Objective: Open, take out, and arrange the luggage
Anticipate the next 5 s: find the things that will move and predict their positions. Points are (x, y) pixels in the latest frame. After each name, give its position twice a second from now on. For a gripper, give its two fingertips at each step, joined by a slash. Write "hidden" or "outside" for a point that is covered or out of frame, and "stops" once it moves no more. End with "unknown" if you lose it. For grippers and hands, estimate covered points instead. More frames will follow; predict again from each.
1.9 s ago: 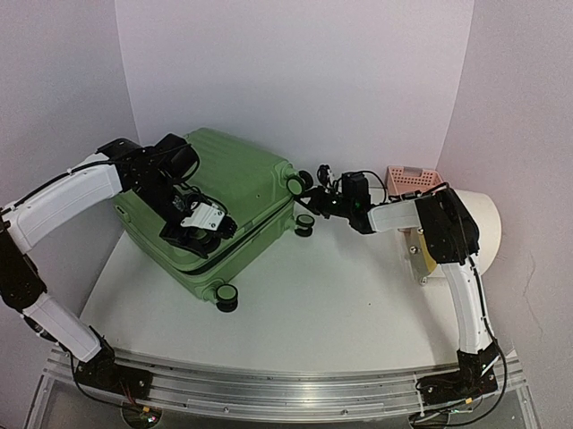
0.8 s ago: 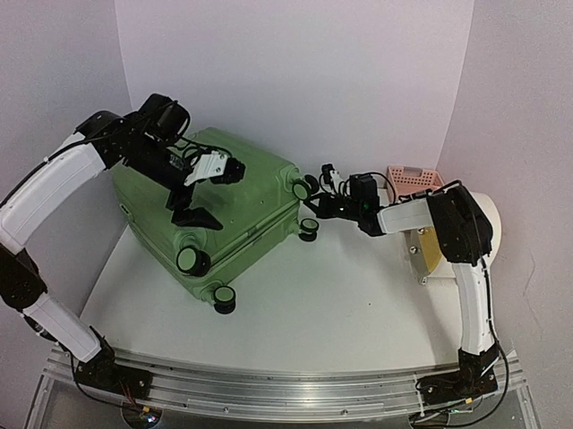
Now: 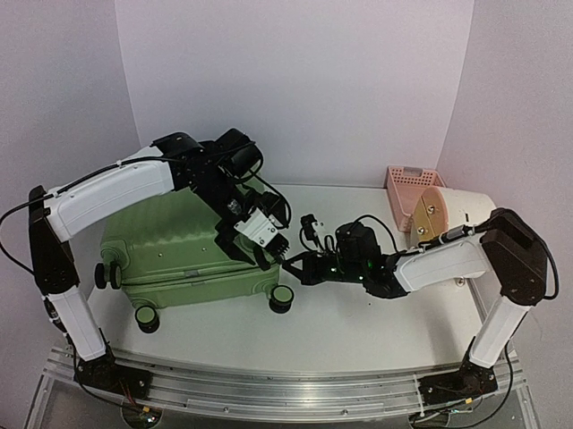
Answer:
green hard-shell suitcase: (186, 232) (187, 231) (187, 230) (187, 228) (185, 227) (189, 226) (203, 224) (213, 223) stops
robot's left gripper: (287, 228)/(254, 263) (277, 255)/(255, 267) (277, 252)/(252, 267) (275, 247)/(251, 263) (267, 234)/(245, 252) (294, 214)/(280, 237) (331, 177)/(328, 214) (316, 131)/(317, 175) (208, 104)/(224, 141) (107, 149)/(134, 164) (109, 150)/(136, 163)
robot's right gripper: (284, 263)/(284, 263) (283, 263)/(283, 263) (287, 252)/(287, 252) (278, 230)/(279, 230) (266, 219)/(267, 218) (317, 188)/(335, 189) (347, 177)/(368, 184) (326, 134)/(356, 144) (281, 165)/(309, 162) (191, 287)/(227, 261) (200, 289)/(218, 276)

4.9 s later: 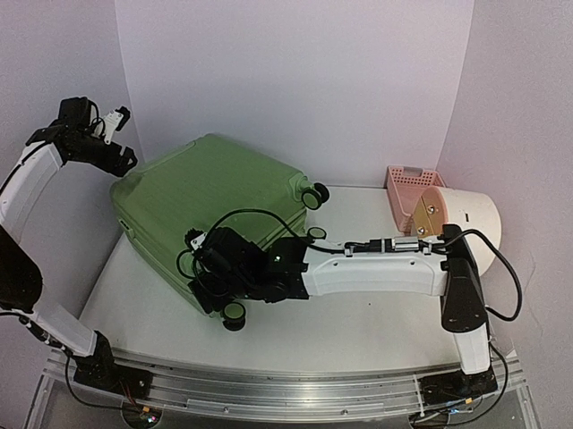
green hard-shell suitcase: (213, 222) (217, 213) (221, 205) (225, 195) (230, 184) (233, 185) (237, 186) (243, 178) (244, 174) (246, 172) (249, 170)
folded black garment: hidden hidden (213, 215) (214, 216) (216, 216) (221, 219) (232, 221) (238, 218) (240, 213) (242, 203) (245, 191)
robot's left gripper: (108, 150)/(136, 163) (120, 135)/(143, 151) (130, 99)/(140, 124) (174, 239)/(162, 279) (190, 236)/(180, 269) (197, 278)/(196, 280) (233, 278)/(232, 280) (247, 270)/(247, 272) (253, 258)/(252, 267) (266, 187)/(267, 211) (267, 167)/(270, 195)
robot's right gripper: (195, 292)/(220, 274) (197, 276)/(213, 265) (240, 150)/(256, 147) (250, 124)/(264, 119) (284, 77)/(296, 71) (285, 76)/(297, 70) (289, 81)/(300, 77) (327, 77)/(349, 87) (326, 84)/(352, 96) (323, 91)/(348, 103) (320, 103)/(345, 114)

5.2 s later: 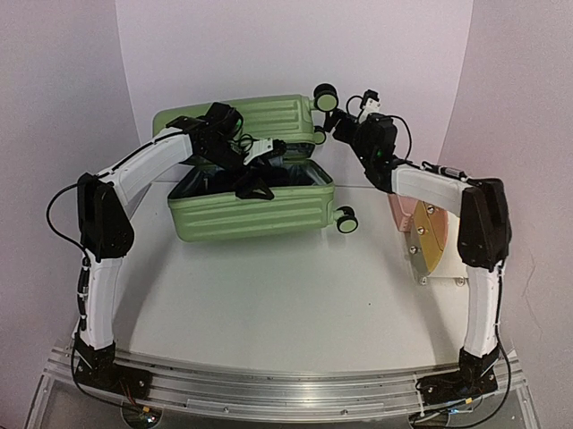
green hard-shell suitcase: (250, 170) (249, 172) (247, 171) (240, 173) (239, 178) (240, 177) (241, 179) (246, 186) (251, 192) (260, 196) (265, 196)
folded black garment: (246, 186) (246, 187) (245, 187) (240, 191) (238, 200) (239, 201) (240, 204) (242, 216) (245, 228) (250, 236) (254, 237)
robot's left gripper: (268, 167)/(270, 195) (267, 171)/(269, 199) (267, 172)/(268, 200) (248, 192)/(247, 221) (231, 215)/(230, 245) (244, 211)/(243, 239) (249, 238)/(247, 263) (250, 257)/(249, 259) (235, 291)/(234, 293) (244, 304)/(243, 306) (258, 302)/(258, 304)
robot's right gripper: (328, 109)/(355, 120) (328, 132)/(339, 137) (287, 165)/(292, 167) (279, 131)/(285, 134) (280, 110)/(287, 114) (283, 103)/(289, 107) (283, 105)/(289, 109) (283, 106)/(290, 111) (299, 80)/(307, 86) (320, 98)/(332, 105) (319, 110)/(340, 118)

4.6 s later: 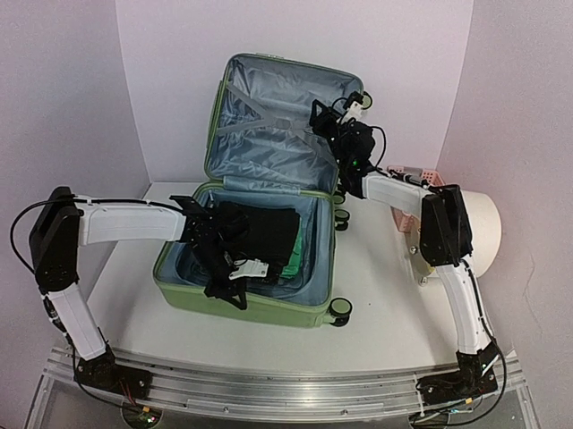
green hard-shell suitcase: (261, 196) (266, 196) (267, 195) (266, 196) (266, 197) (266, 197) (266, 197) (266, 197) (266, 197) (244, 195) (203, 195)
folded black garment: (251, 236) (255, 237) (256, 236) (255, 237) (255, 238) (255, 238) (255, 238) (255, 238) (255, 238) (233, 237) (190, 237)
robot's left gripper: (245, 304)/(245, 306) (259, 301)/(259, 303) (262, 290)/(260, 306) (273, 245)/(271, 268) (265, 227)/(267, 249) (249, 215)/(260, 233) (224, 199)/(242, 212) (186, 192)/(208, 196) (196, 207)/(210, 208) (187, 212)/(189, 212) (137, 215)/(138, 215)
robot's right gripper: (314, 102)/(327, 108) (325, 112)/(348, 120) (337, 162)/(366, 167) (342, 171)/(371, 175) (373, 164)/(401, 165) (379, 192)/(397, 188) (381, 201)/(403, 196) (372, 182)/(395, 184) (325, 220)/(340, 223) (315, 226)/(324, 227) (257, 216)/(267, 217)

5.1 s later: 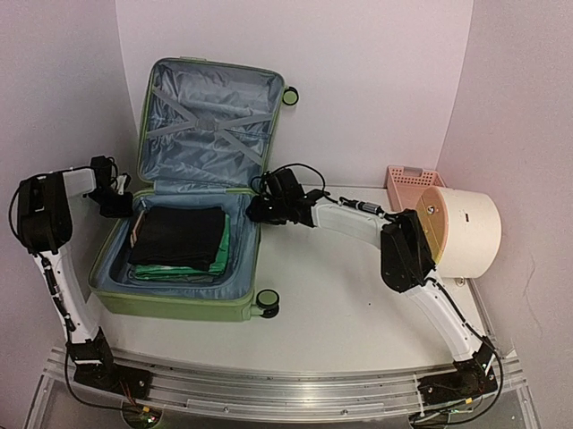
pink plastic basket: (419, 200) (419, 200) (419, 200) (418, 201) (416, 201) (408, 202) (371, 214) (341, 248) (329, 266) stops
robot's left gripper: (129, 215)/(131, 215) (118, 212)/(130, 213) (120, 177)/(135, 179) (187, 159)/(202, 168) (187, 173)/(206, 180) (186, 174)/(205, 181) (185, 176)/(205, 183) (176, 194)/(198, 200) (150, 220)/(171, 214) (132, 231)/(151, 223) (124, 244)/(142, 234)
robot's right gripper: (246, 214)/(257, 215) (235, 215)/(255, 214) (251, 167)/(272, 168) (315, 168)/(337, 174) (382, 183)/(408, 182) (375, 203)/(384, 202) (325, 217)/(326, 217) (300, 256)/(304, 257) (279, 256)/(299, 259) (207, 190)/(226, 198) (202, 229)/(218, 239)

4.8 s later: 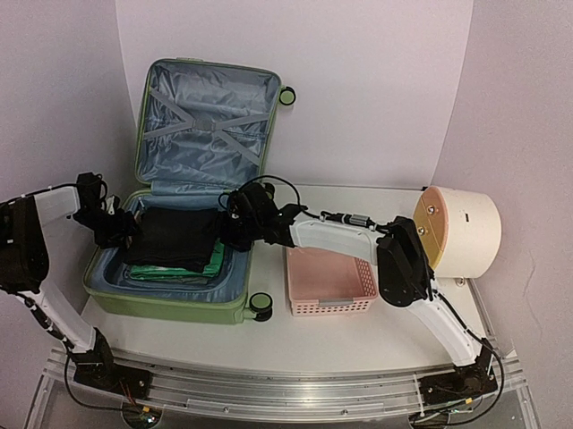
folded black garment: (175, 238) (175, 238) (175, 237) (175, 236) (177, 221) (201, 204) (280, 204) (319, 230) (326, 242) (326, 235) (320, 255)
robot's left gripper: (122, 244)/(141, 233) (133, 248)/(145, 241) (138, 246)/(143, 242) (140, 239)/(142, 238) (141, 220)/(142, 219) (166, 201)/(167, 201) (252, 194)/(254, 194) (299, 231)/(301, 232) (302, 241)/(304, 242) (306, 228)/(307, 229) (303, 236)/(304, 238)
robot's right gripper: (204, 232)/(222, 240) (200, 239)/(215, 249) (193, 242)/(207, 252) (192, 240)/(196, 243) (194, 224)/(198, 227) (217, 205)/(221, 207) (298, 192)/(303, 194) (340, 227)/(344, 227) (343, 236)/(348, 237) (344, 229)/(350, 231) (339, 267)/(344, 270)

